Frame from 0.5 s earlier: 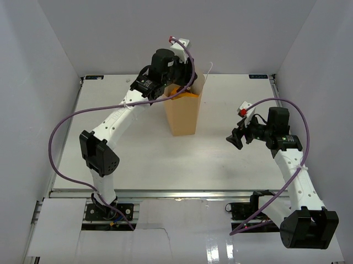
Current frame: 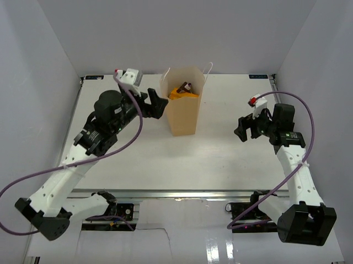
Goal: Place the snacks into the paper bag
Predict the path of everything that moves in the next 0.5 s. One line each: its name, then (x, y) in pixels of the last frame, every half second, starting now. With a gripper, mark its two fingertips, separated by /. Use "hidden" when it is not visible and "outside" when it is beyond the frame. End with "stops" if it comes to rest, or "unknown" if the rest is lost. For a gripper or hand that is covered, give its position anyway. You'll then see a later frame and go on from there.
robot's left gripper: (148, 94)/(167, 100) (133, 134)/(150, 134)
robot's right gripper: (235, 131)/(250, 122) (248, 126)/(267, 124)

